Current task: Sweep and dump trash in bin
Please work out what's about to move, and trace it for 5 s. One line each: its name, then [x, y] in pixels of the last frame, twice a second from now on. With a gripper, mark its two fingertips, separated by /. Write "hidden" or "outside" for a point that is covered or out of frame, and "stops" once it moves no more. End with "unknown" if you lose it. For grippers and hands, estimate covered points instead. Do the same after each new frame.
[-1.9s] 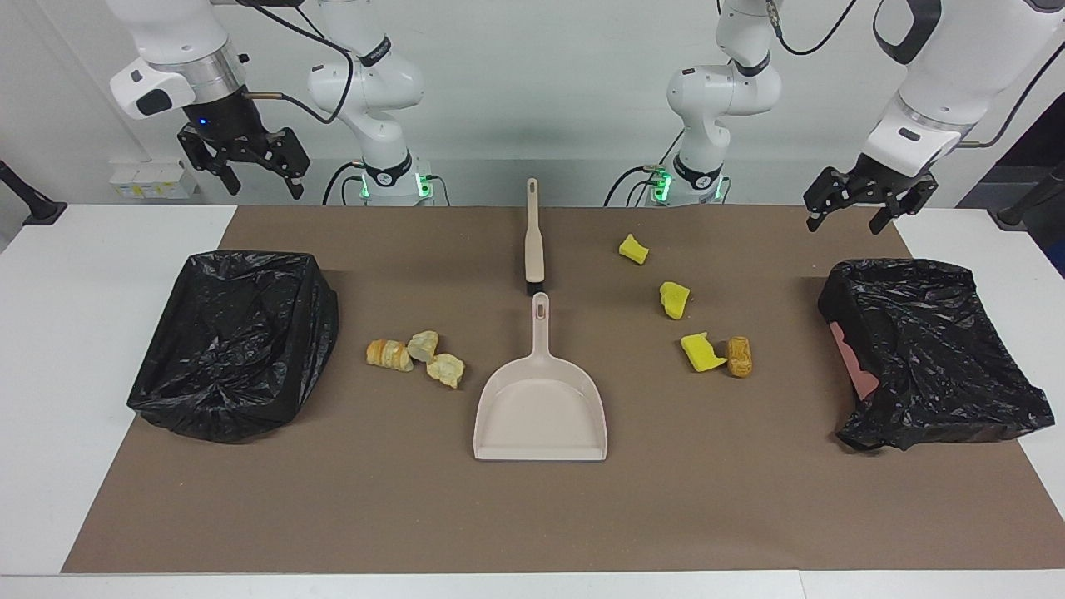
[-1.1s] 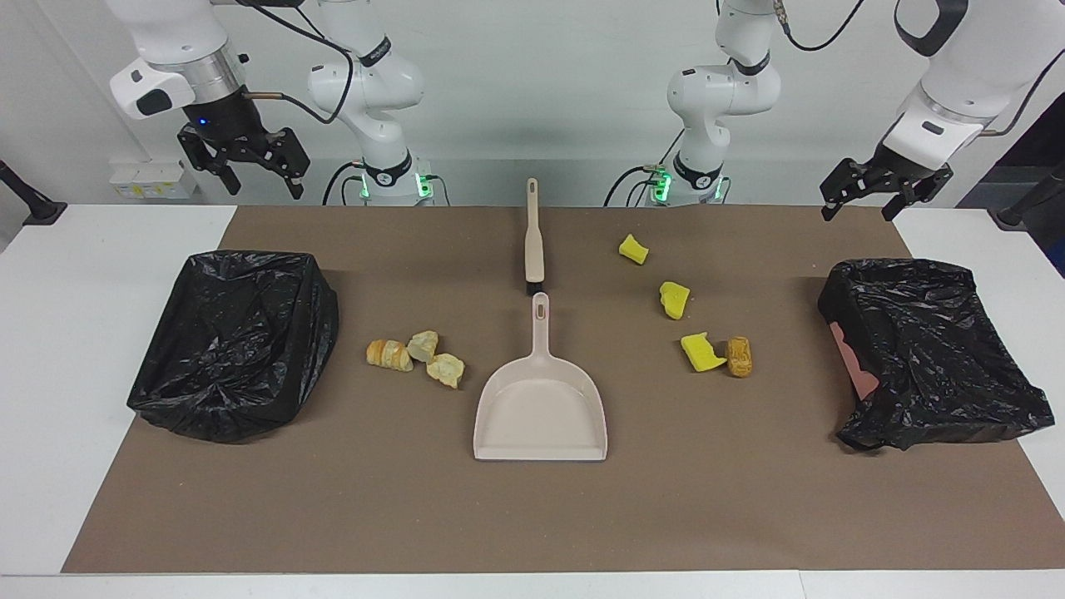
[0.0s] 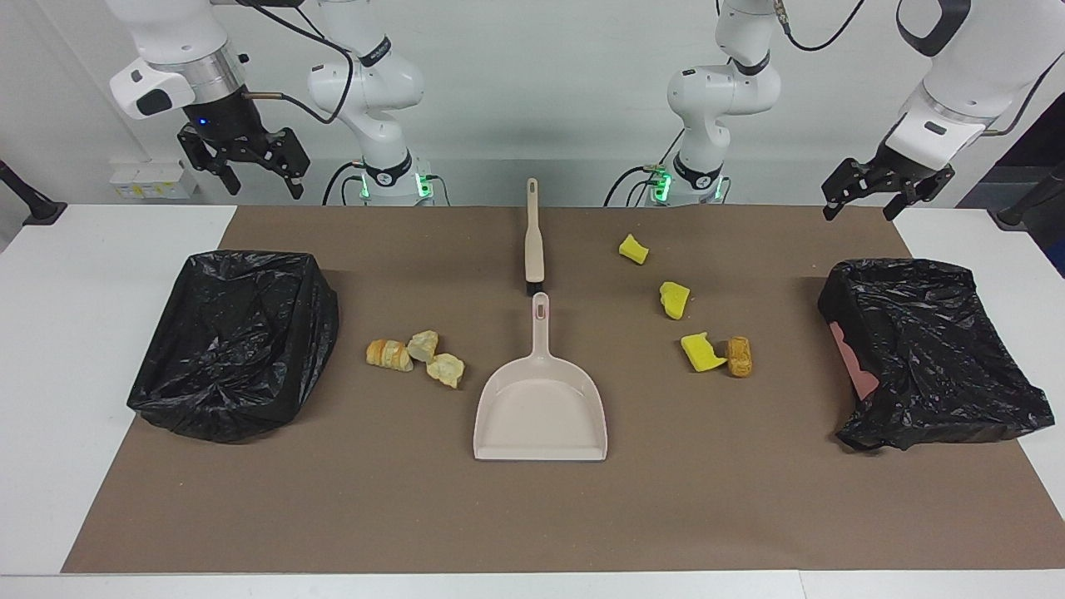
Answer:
beige hand brush: [534, 241] [534, 241] [534, 241] [534, 241] [534, 241] [534, 241] [534, 241] [534, 243] [551, 251] [597, 276] [642, 296]
robot's left gripper: [831, 216]/[887, 215] [805, 215]/[861, 218] [667, 216]/[719, 224] [571, 214]/[617, 220] [529, 216]/[569, 220] [517, 211]/[555, 217] [523, 219]/[546, 221] [525, 220]/[541, 221] [541, 226]/[552, 226] [591, 239]/[602, 239] [656, 266]/[666, 271]

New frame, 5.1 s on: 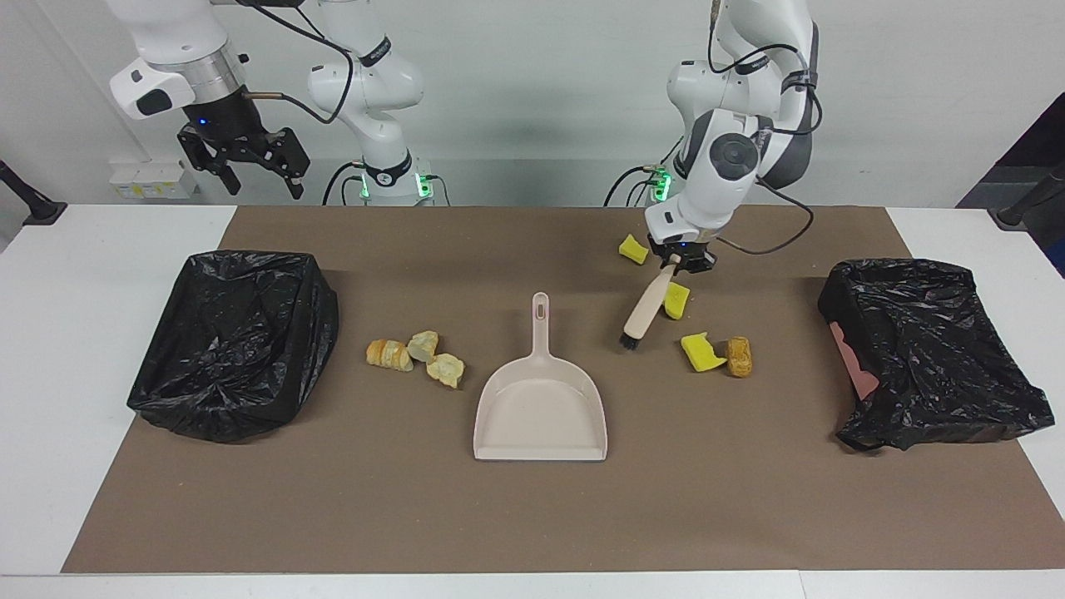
beige hand brush: [651, 299] [652, 274] [634, 233] [630, 230] [657, 267] [687, 306] [723, 326] [770, 330] [768, 336] [732, 340] [668, 333]
beige dustpan: [539, 399] [539, 399] [539, 399] [539, 399] [539, 399] [540, 400] [548, 399] [560, 372] [570, 329] [582, 329] [586, 329]
yellow sponge piece: [632, 248] [632, 248] [632, 248] [636, 254] [673, 269] [693, 309] [697, 321] [697, 321] [696, 321] [691, 320] [683, 318]
yellow sponge piece: [674, 299] [676, 290] [676, 289] [676, 289] [678, 297] [694, 330] [699, 345] [701, 346] [694, 345] [675, 343] [593, 322]
large yellow sponge piece: [701, 353] [701, 353] [701, 353] [701, 353] [701, 353] [703, 357] [711, 376] [711, 376] [705, 376] [691, 378] [640, 386]
brown oval bread roll: [739, 356] [739, 356] [739, 356] [739, 356] [739, 356] [739, 356] [739, 356] [739, 356] [731, 356] [709, 356] [644, 345]
robot's left gripper: [663, 268]/[674, 273] [675, 247]/[683, 255] [659, 203]/[666, 211] [655, 200]/[661, 208] [676, 241]/[684, 248] [699, 283]/[708, 289] [729, 292]/[740, 298] [769, 296]/[780, 298] [748, 307]/[759, 307] [719, 312]/[730, 313] [657, 302]/[668, 303]
robot's right gripper: [237, 191]/[296, 195] [275, 193]/[336, 194] [406, 252]/[461, 252] [498, 308]/[546, 309] [517, 318]/[562, 317] [521, 325]/[546, 324] [522, 328]/[537, 325] [496, 303]/[510, 295] [491, 299]/[498, 286] [511, 305]/[516, 293] [513, 306]/[518, 294]

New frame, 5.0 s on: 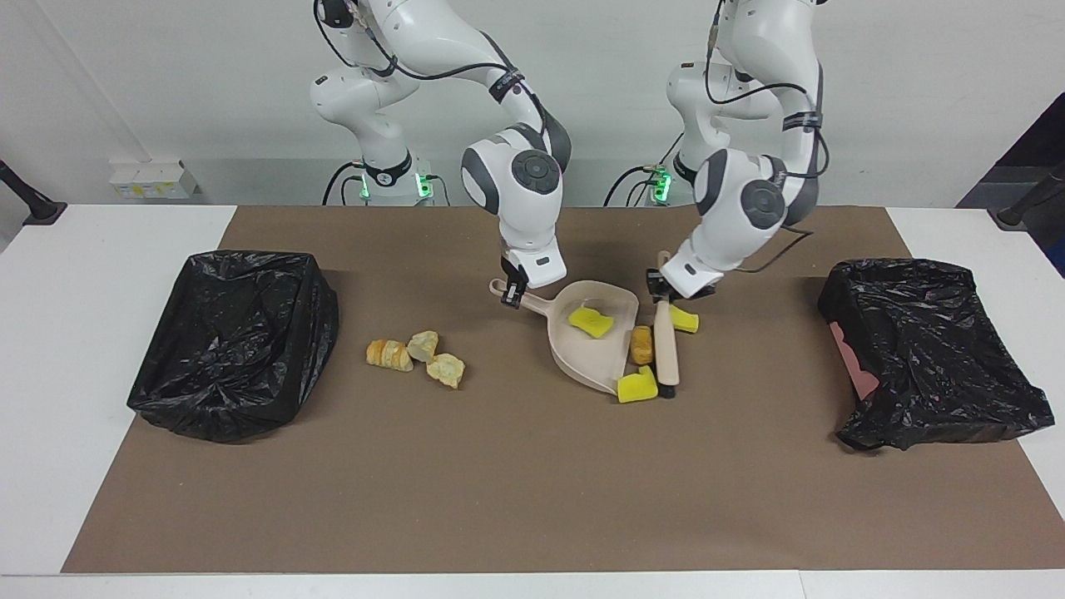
beige hand brush: [666, 333] [613, 322] [687, 318] [737, 315] [693, 310] [637, 316] [631, 345] [648, 379] [637, 390] [598, 360] [592, 336]
beige dustpan: [586, 329] [586, 329] [586, 329] [582, 331] [577, 333] [575, 333] [573, 335] [571, 339] [564, 343] stops
yellow sponge piece: [682, 318] [682, 318] [682, 318] [682, 318] [664, 318] [626, 326] [601, 350] [583, 370] [575, 379] [563, 368] [556, 354]
yellow sponge piece: [589, 321] [579, 316] [579, 316] [575, 317] [570, 319] [567, 320] [563, 321] [558, 324] [553, 327] [553, 323] [566, 317]
large yellow sponge piece: [637, 386] [602, 389] [612, 398] [616, 400] [612, 399] [610, 400] [607, 402] [603, 406] [595, 408] [581, 392] [572, 375]
brown oval bread roll: [641, 344] [579, 348] [573, 349] [567, 351] [561, 353] [558, 353] [555, 354] [551, 357] [547, 360] [541, 352] [538, 337]
robot's left gripper: [654, 301]/[665, 303] [607, 284]/[618, 287] [671, 285]/[682, 287] [729, 283]/[740, 282] [683, 283]/[693, 282] [599, 274]/[609, 274] [595, 298]/[606, 299] [648, 342]/[661, 344] [639, 364]/[651, 367] [610, 326]/[621, 331] [606, 295]/[617, 300]
robot's right gripper: [513, 306]/[518, 294] [513, 306]/[518, 294] [513, 306]/[518, 294] [508, 300]/[514, 289] [503, 302]/[510, 290] [502, 302]/[509, 291] [502, 302]/[509, 291] [498, 303]/[506, 292] [494, 308]/[501, 297] [487, 314]/[493, 302] [487, 314]/[493, 302]

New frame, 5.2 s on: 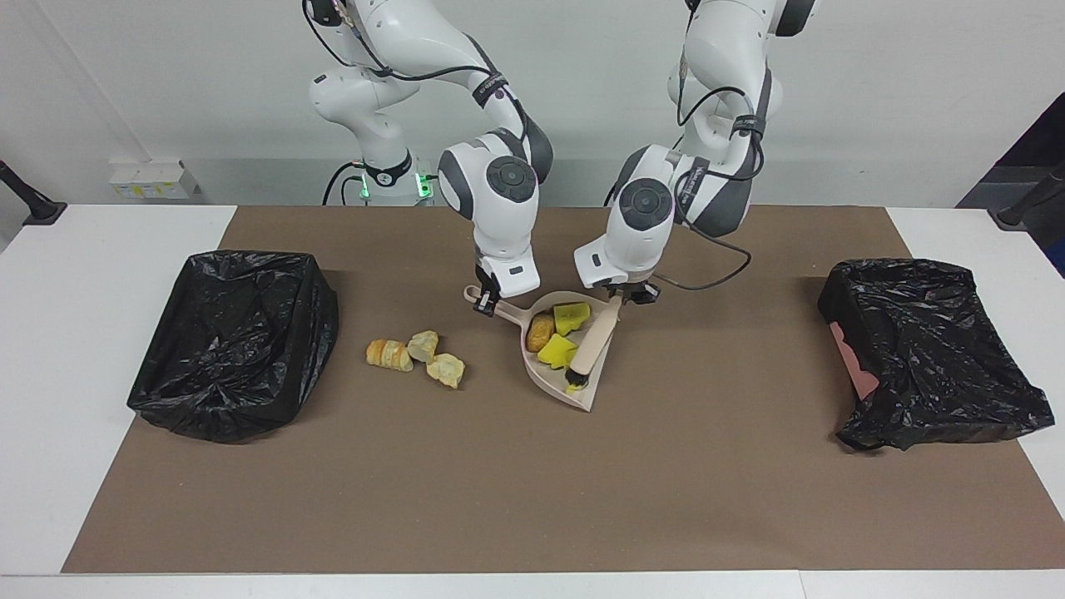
beige hand brush: [594, 334] [603, 328] [600, 303] [595, 268] [596, 253] [604, 249] [605, 264] [584, 265] [572, 262] stops
beige dustpan: [559, 344] [553, 346] [545, 346] [544, 344] [544, 344] [533, 345] [476, 349] [354, 339] [232, 314] [175, 298] [161, 291]
yellow sponge piece: [557, 351] [549, 351] [543, 349] [545, 343] [544, 344] [533, 345] [477, 350] [358, 341] [238, 315] [198, 304] [222, 311]
yellow sponge piece: [571, 316] [565, 318] [557, 317] [551, 313] [546, 314] [536, 315] [488, 319] [375, 309] [253, 284] [204, 270] [211, 267]
large yellow sponge piece: [572, 373] [573, 362] [575, 344] [578, 324] [581, 320] [573, 323] [527, 330] [415, 320] [295, 293] [245, 281] [247, 284]
brown oval bread roll: [539, 333] [533, 334] [525, 335] [521, 335] [519, 339] [507, 340] [448, 341] [329, 331] [208, 307] [166, 293] [199, 311]
robot's left gripper: [612, 297]/[623, 302] [631, 297]/[643, 301] [602, 265]/[613, 268] [608, 224]/[619, 228] [613, 211]/[623, 215] [621, 209]/[631, 214] [614, 230]/[625, 233] [571, 234]/[582, 235] [561, 235]/[572, 235] [557, 238]/[576, 238] [564, 256]/[603, 256]
robot's right gripper: [487, 314]/[493, 302] [480, 315]/[487, 303] [470, 311]/[476, 299] [469, 311]/[476, 299] [469, 310]/[475, 298] [468, 309]/[475, 297] [402, 302]/[413, 291] [269, 292]/[283, 280] [116, 266]/[132, 254] [56, 254]/[68, 240] [52, 264]/[57, 248]

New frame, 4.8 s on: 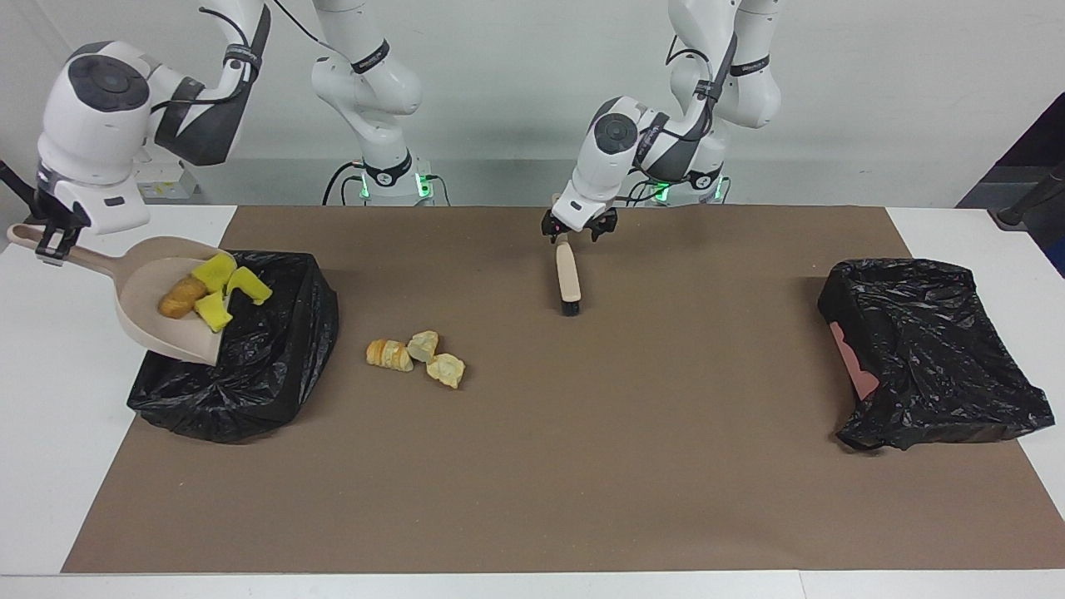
beige dustpan: [163, 295] [158, 285] [159, 272] [158, 270] [170, 254] [261, 285] [366, 327] [476, 372] [538, 413] [574, 430] [582, 429]
yellow sponge piece: [213, 310] [235, 314] [227, 323] stops
yellow sponge piece: [213, 270] [208, 263] [227, 266] [235, 273] [225, 284] [214, 280] stops
brown oval bread roll: [183, 296] [223, 333] [249, 331] [260, 329] [260, 329] hidden [260, 329] stops
robot's left gripper: [553, 242]/[589, 241] [603, 290]/[644, 291] [688, 326]/[732, 330] [755, 316]/[805, 322] [791, 268]/[848, 274] [800, 239]/[859, 244] [801, 236]/[859, 242] [798, 236]/[856, 242] [795, 236]/[852, 242] [787, 238]/[844, 245] [772, 259]/[829, 267]
robot's right gripper: [50, 261]/[58, 246] [49, 253]/[54, 236] [43, 212]/[51, 195] [53, 216]/[65, 201] [72, 176]/[86, 163] [180, 203]/[196, 194] [306, 242]/[323, 236] [449, 292]/[466, 290] [526, 331]/[542, 330] [558, 350]/[574, 349] [563, 352]/[579, 351]

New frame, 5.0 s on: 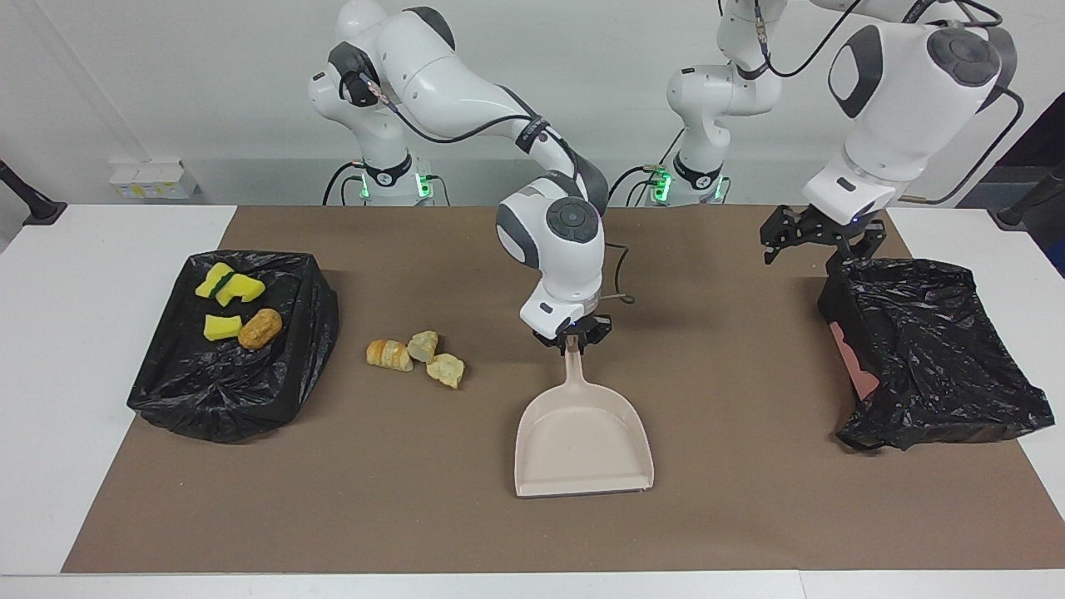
beige hand brush: hidden hidden [566, 260] [566, 260] [566, 260] [566, 260] [566, 260] [564, 262] [541, 262] [468, 285] [381, 315]
beige dustpan: [582, 429] [582, 429] [582, 429] [582, 429] [582, 429] [589, 433] [625, 448] [660, 449] [695, 433] [662, 402] [606, 366]
robot's left gripper: [771, 260]/[828, 268] [738, 308]/[794, 317] [672, 361]/[723, 366] [597, 374]/[646, 376] [554, 370]/[598, 369] [572, 373]/[587, 372] [619, 382]/[636, 383] [663, 378]/[681, 382] [726, 365]/[744, 373] [740, 353]/[751, 367] [664, 338]/[669, 352]
robot's right gripper: [563, 352]/[579, 351] [554, 348]/[591, 346] [538, 292]/[586, 289] [528, 226]/[570, 222] [537, 220]/[576, 217] [538, 222]/[576, 219] [544, 223]/[571, 220] [552, 225]/[562, 224] [534, 222]/[546, 221] [462, 237]/[475, 237] [362, 269]/[375, 269]

